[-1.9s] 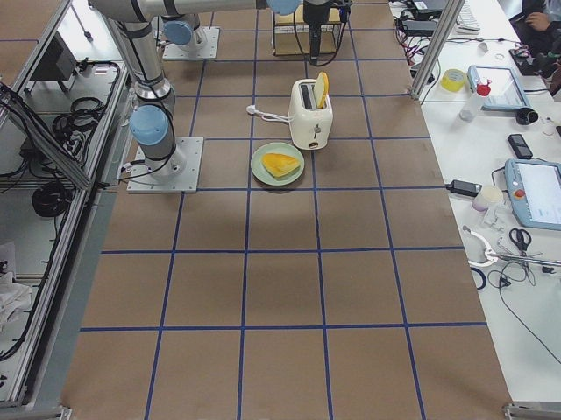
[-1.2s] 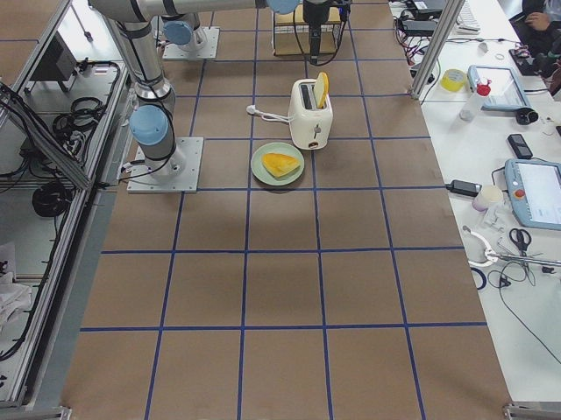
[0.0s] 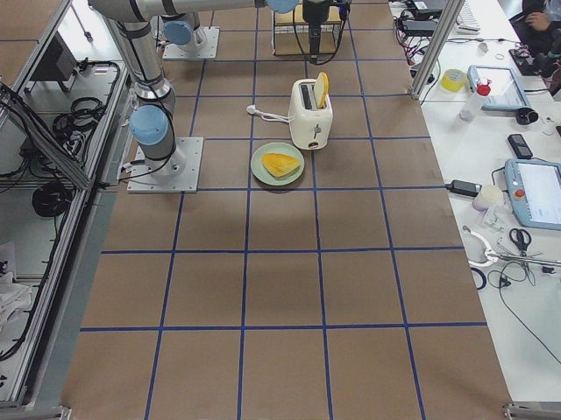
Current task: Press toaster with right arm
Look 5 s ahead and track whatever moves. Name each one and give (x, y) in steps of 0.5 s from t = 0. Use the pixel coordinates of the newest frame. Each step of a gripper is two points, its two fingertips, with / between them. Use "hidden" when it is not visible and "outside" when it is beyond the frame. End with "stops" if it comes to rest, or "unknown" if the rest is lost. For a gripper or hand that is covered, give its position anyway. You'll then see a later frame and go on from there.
robot's right gripper: (313, 47)/(313, 64) (313, 47)/(313, 63) (313, 47)/(313, 63) (313, 47)/(313, 64) (314, 53)/(313, 63) (314, 59)/(314, 59) (320, 69)/(320, 69) (325, 91)/(325, 91) (326, 103)/(326, 103) (327, 120)/(327, 120) (325, 123)/(325, 124)

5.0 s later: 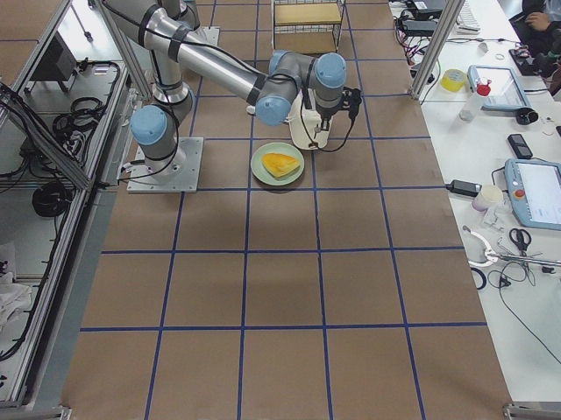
robot's right gripper: (325, 124)/(325, 124) (326, 128)/(326, 128) (325, 127)/(325, 127) (323, 126)/(323, 127) (322, 128)/(322, 128) (320, 131)/(320, 131) (320, 134)/(320, 134) stops

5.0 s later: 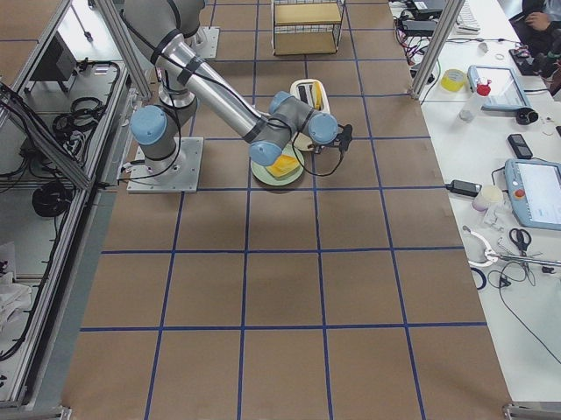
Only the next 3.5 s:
robot's right gripper: (319, 137)/(319, 137) (319, 130)/(319, 130) (321, 114)/(321, 114) (320, 94)/(320, 94) (313, 72)/(313, 72) (310, 61)/(310, 62) (314, 53)/(315, 65) (313, 49)/(316, 65)

